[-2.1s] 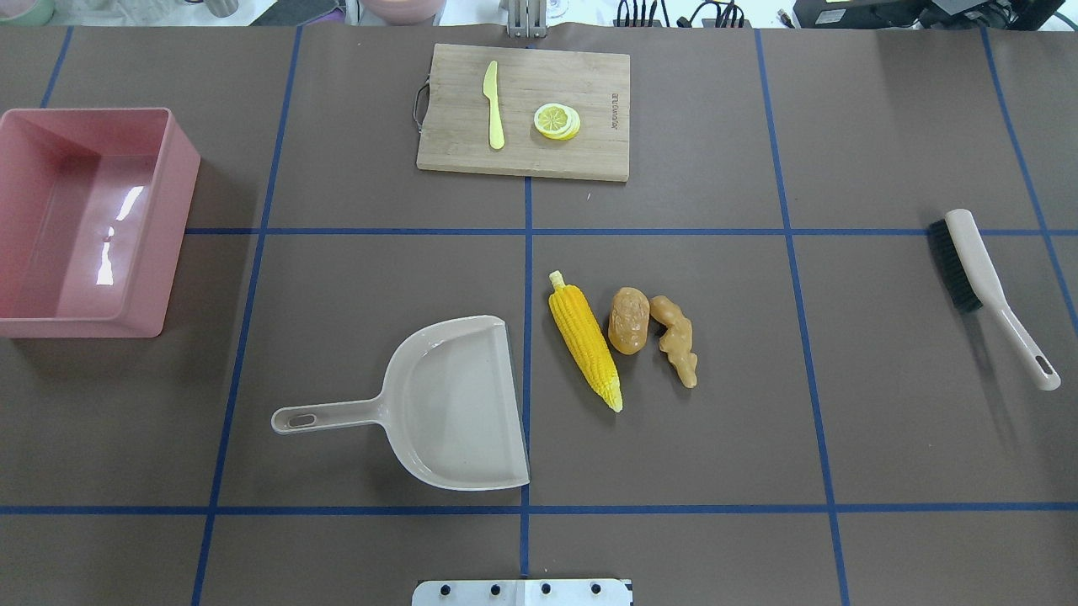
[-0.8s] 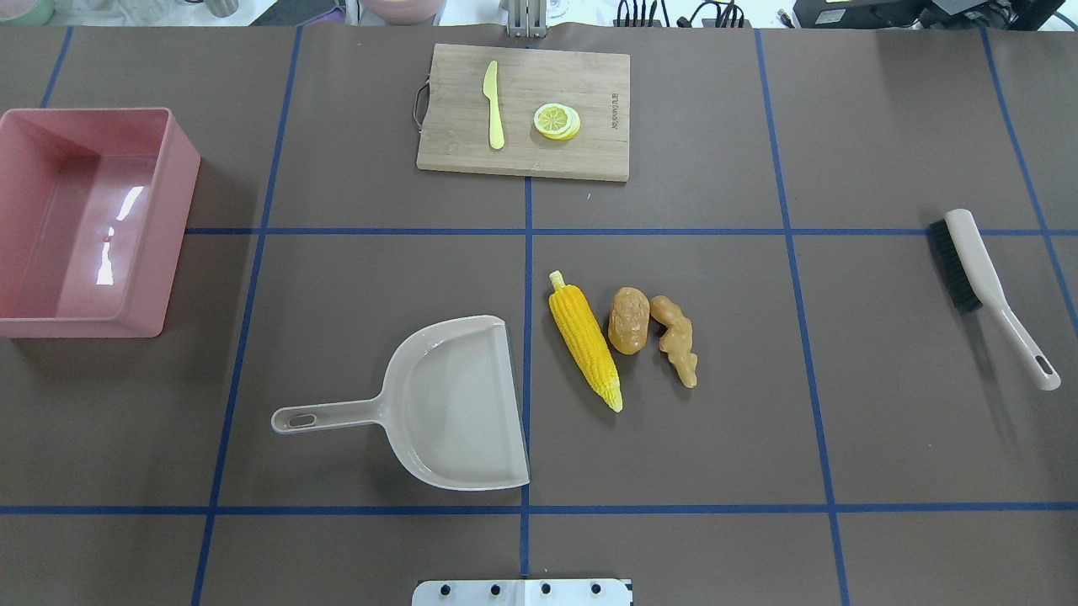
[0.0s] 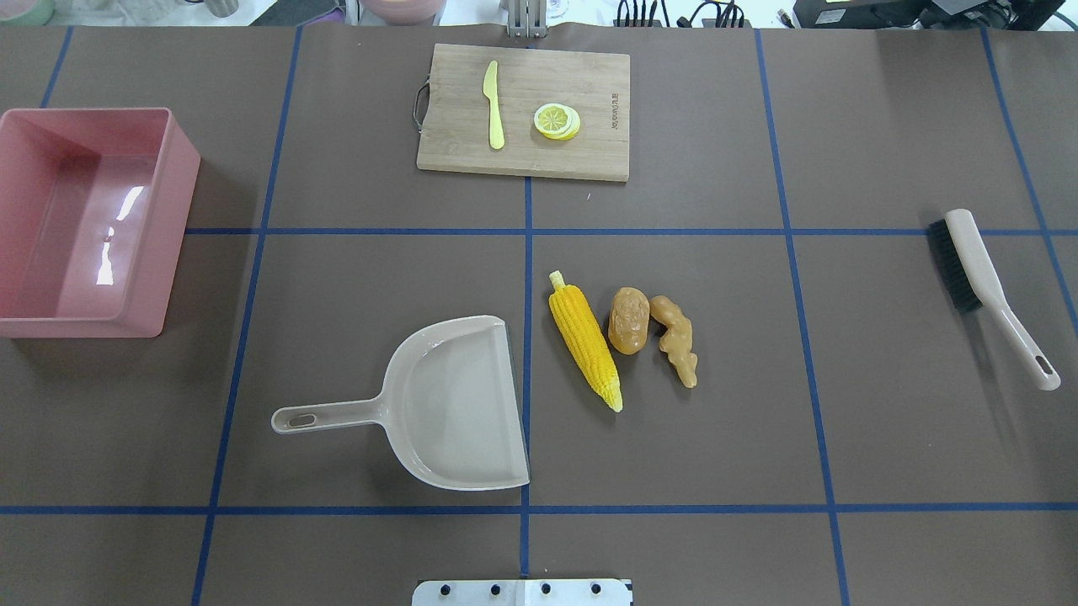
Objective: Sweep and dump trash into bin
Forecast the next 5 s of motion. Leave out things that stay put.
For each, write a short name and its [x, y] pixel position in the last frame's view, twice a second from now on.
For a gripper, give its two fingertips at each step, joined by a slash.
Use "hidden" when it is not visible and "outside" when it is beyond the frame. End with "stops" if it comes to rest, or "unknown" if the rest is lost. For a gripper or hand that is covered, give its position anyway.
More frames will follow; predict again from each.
white brush with black bristles: [985, 288] [985, 288] [985, 288] [985, 288] [988, 287] [991, 283] [978, 266] [971, 241] [964, 217] [946, 201] [895, 210]
robot's left gripper: outside outside outside outside outside outside [6, 173]/[61, 215] [194, 226]/[225, 283] [286, 299]/[300, 363] [326, 345]/[333, 417] [305, 366]/[312, 437]
robot's right gripper: outside outside [1020, 332]/outside [1000, 344]/[1063, 340] [999, 354]/[1045, 351] [1005, 354]/[1023, 353] [992, 335]/[1009, 334] [1006, 314]/[1023, 314] [1000, 284]/[1015, 287] [947, 277]/[963, 280] [899, 284]/[915, 288]

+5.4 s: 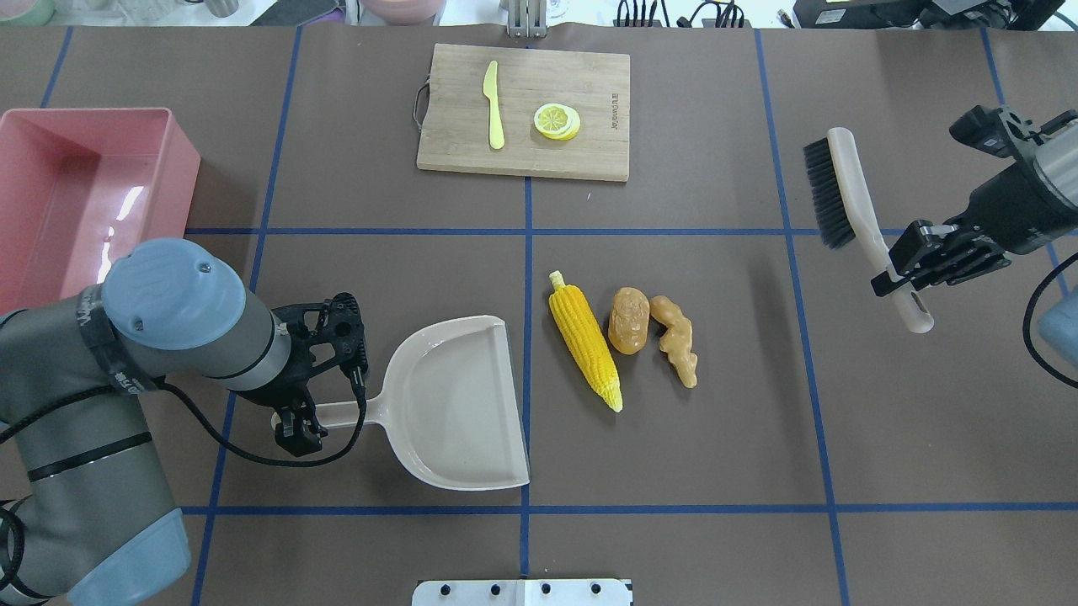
white dustpan: [435, 406] [435, 406] [435, 406] [435, 405] [437, 403] [444, 396] [446, 372] [467, 350] [482, 343] stops
white brush with black bristles: [859, 217] [845, 256] [831, 294] [798, 321] [744, 334] [731, 338] [732, 338] [723, 349] [692, 367] [637, 381] [583, 388]
yellow corn cob: [584, 342] [584, 342] [584, 342] [584, 342] [584, 342] [584, 342] [584, 342] [583, 342] [576, 344] [546, 354] [516, 362]
brown potato: [628, 320] [628, 320] [628, 320] [628, 320] [628, 320] [628, 320] [628, 320] [625, 319] [606, 315] [572, 298] [558, 285]
tan ginger root: [675, 340] [675, 340] [675, 340] [675, 340] [675, 340] [675, 340] [675, 340] [669, 341] [640, 346] [589, 358] [546, 362]
robot's left gripper: [312, 368]/[322, 436] [332, 384]/[343, 450] [336, 394]/[345, 459] [335, 397]/[345, 461] [346, 416]/[350, 449] [354, 416]/[357, 439] [350, 390]/[353, 411] [381, 367]/[385, 388] [398, 360]/[402, 380] stops
robot's right gripper: [870, 294]/[885, 297] [864, 347]/[876, 348] [875, 376]/[883, 374] [831, 396]/[840, 394] [766, 407]/[778, 405] [754, 410]/[766, 409] [753, 408]/[766, 407] [743, 420]/[756, 421] [708, 439]/[722, 439] [644, 455]/[659, 456] [582, 470]/[598, 470]

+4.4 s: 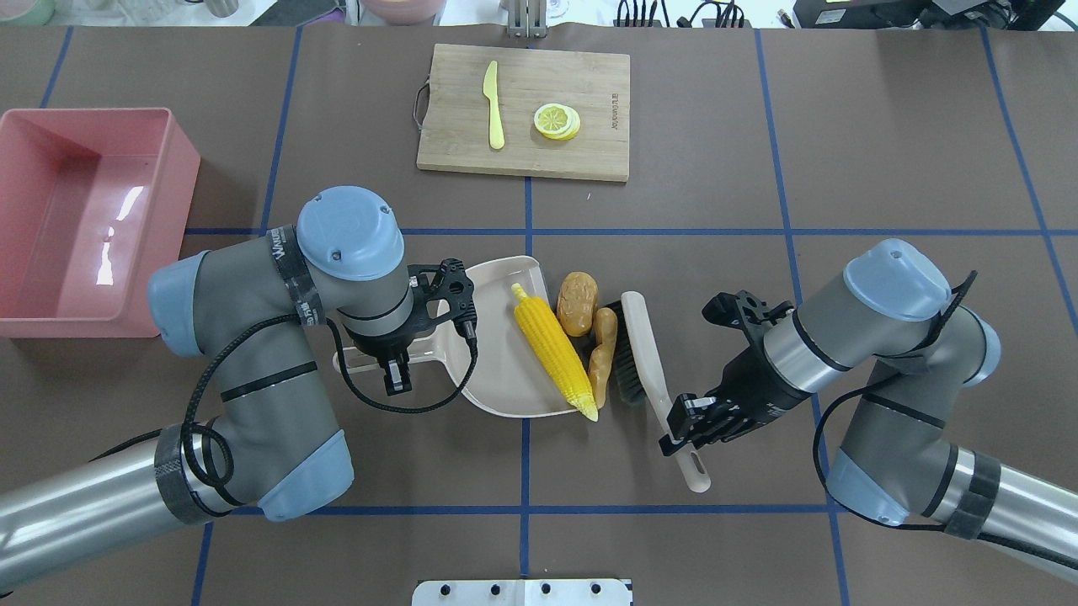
white brush with black bristles: [652, 379] [595, 387] [550, 394] [553, 386] [596, 349] [669, 325] [690, 346] [656, 366] [606, 364] [569, 365] [550, 370]
yellow corn cob: [554, 352] [523, 361] [495, 366] [496, 364] [510, 359] [514, 359] [513, 359] [511, 359] [511, 359] [502, 362] [491, 364]
brown potato: [578, 303] [559, 286] [555, 282] [577, 301] [599, 316] [603, 318] [603, 318] [591, 318] [564, 307] [537, 286] [523, 276]
tan ginger root: [601, 355] [555, 363] [520, 359] [520, 355] [537, 350] [541, 348] [541, 348] [539, 348] [535, 346] [524, 343] [515, 342]
robot's right gripper: [661, 452]/[676, 452] [596, 465]/[612, 466] [542, 477]/[559, 478] [545, 471]/[563, 472] [588, 433]/[606, 436] [679, 393]/[696, 396] [700, 415]/[717, 418] [652, 445]/[669, 448] [597, 437]/[615, 441] [558, 442]/[577, 445] [535, 449]/[554, 452]

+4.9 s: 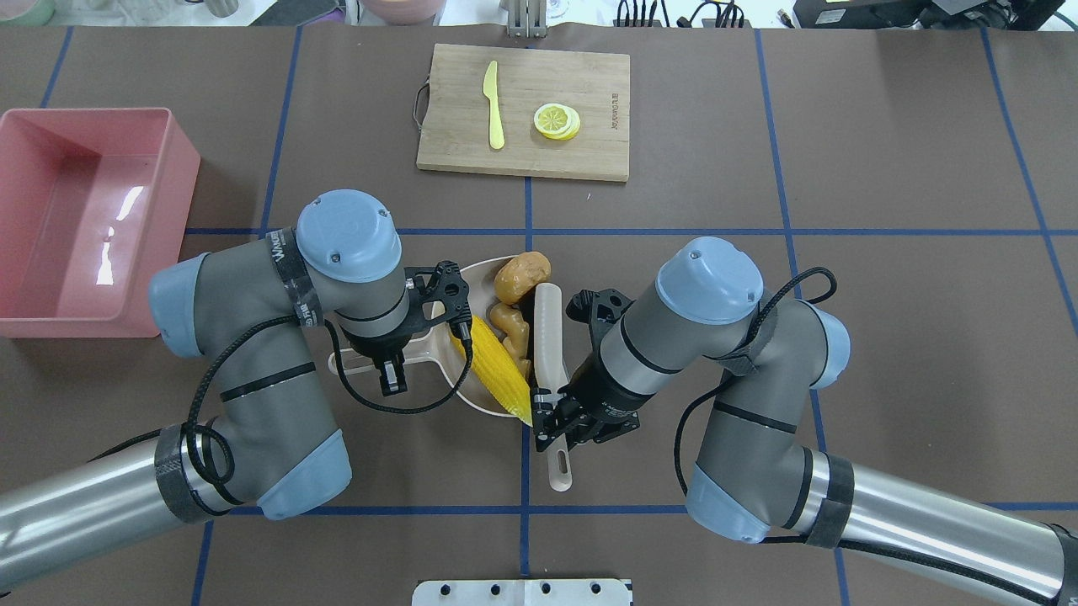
white dustpan: [480, 342] [487, 334] [493, 326] [501, 315] [514, 286] [467, 212] [309, 107] [131, 53] [23, 90] [0, 158] [3, 234]
white brush with black bristles: [547, 372] [567, 354] [587, 336] [617, 311] [699, 248] [797, 220] [879, 250] [976, 281] [1051, 339] [1076, 357] [1071, 383]
yellow corn cob: [490, 365] [500, 357] [510, 349] [521, 337] [533, 312] [490, 242] [340, 124] [173, 63] [38, 80] [0, 123] [12, 201]
brown potato: [522, 278] [528, 268] [534, 257] [541, 244] [552, 213] [487, 140] [290, 53] [96, 24] [14, 46] hidden hidden
tan ginger root: [514, 343] [525, 333] [536, 323] [548, 310] [558, 281] [514, 207] [364, 95] [187, 27] hidden hidden hidden
robot's left gripper: [394, 361]/[398, 381] [400, 356]/[404, 376] [406, 350]/[410, 370] [417, 334]/[421, 355] [430, 314]/[434, 335] [387, 265]/[396, 285] [240, 182]/[255, 200] [82, 159]/[103, 170] outside outside outside
robot's right gripper: [536, 449]/[554, 451] [539, 446]/[557, 448] [575, 426]/[594, 429] [599, 391]/[617, 395] [686, 324]/[703, 328] [800, 297]/[815, 299] [896, 326]/[912, 325] [1001, 354]/[1018, 349] outside outside outside

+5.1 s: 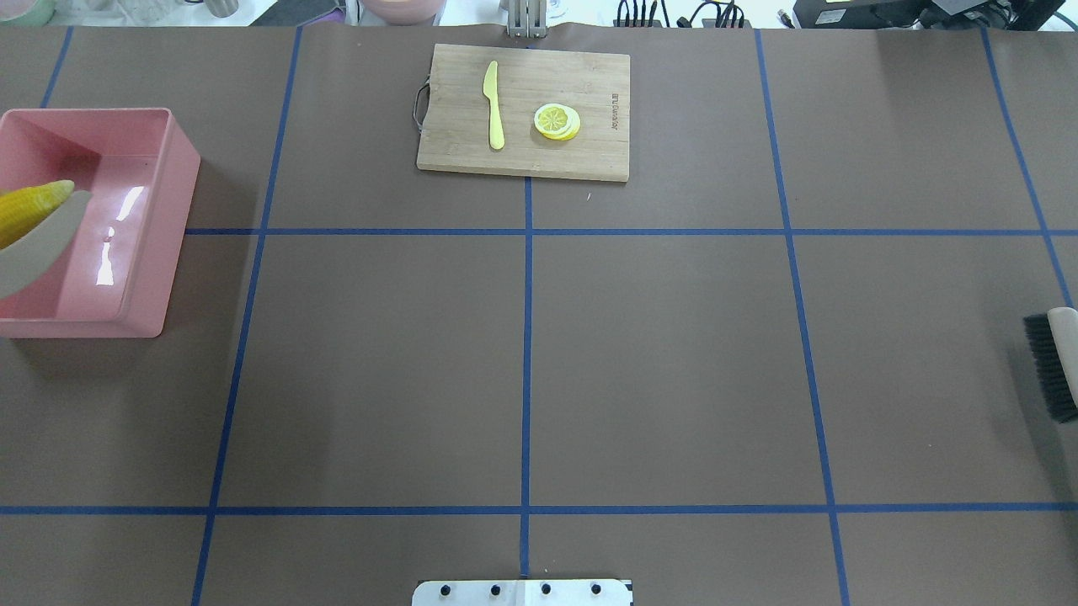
white dustpan: [3, 246] [8, 277] [12, 308] [16, 308] [19, 277] [18, 257] [15, 233] [9, 145] [21, 58] [109, 44] [254, 134]
white brush with black bristles: [1070, 387] [1056, 393] [1043, 399] [1035, 402] stops
yellow corn cob: [13, 214] [22, 247] [31, 279] [34, 278] [77, 233] [89, 217] stops
brown potato: hidden hidden [0, 263] [89, 276] [105, 271] stops
tan ginger root: hidden hidden [20, 273] [23, 264] [104, 212] [140, 183] [153, 170] [153, 170] [153, 170] [153, 170] hidden
robot's left gripper: outside outside outside outside outside outside outside outside outside [27, 134]/[47, 145] [195, 214]/[206, 231]
robot's right gripper: outside outside [1073, 489]/outside [1061, 488]/outside [1052, 471]/outside outside outside outside outside outside outside

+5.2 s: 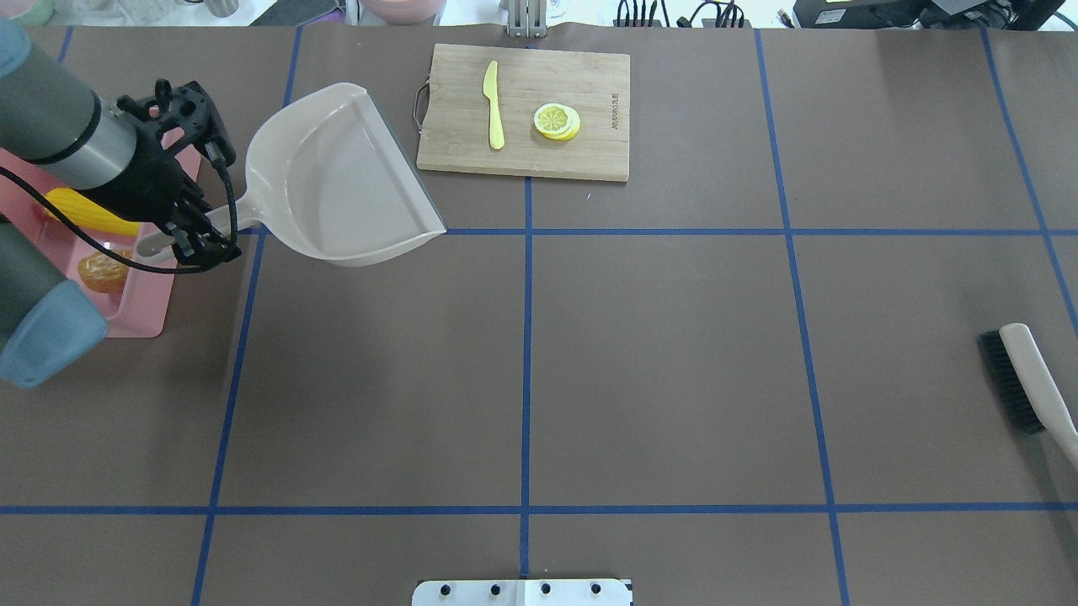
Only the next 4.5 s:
white dustpan: [317, 183] [364, 278] [399, 347] [409, 361] stops
robot's left gripper: [231, 242]/[238, 261] [282, 304]/[282, 326] [313, 350]/[311, 371] [328, 362]/[325, 382] [329, 356]/[325, 385] [309, 308]/[305, 372] [245, 249]/[273, 307] [99, 189]/[159, 225] outside outside

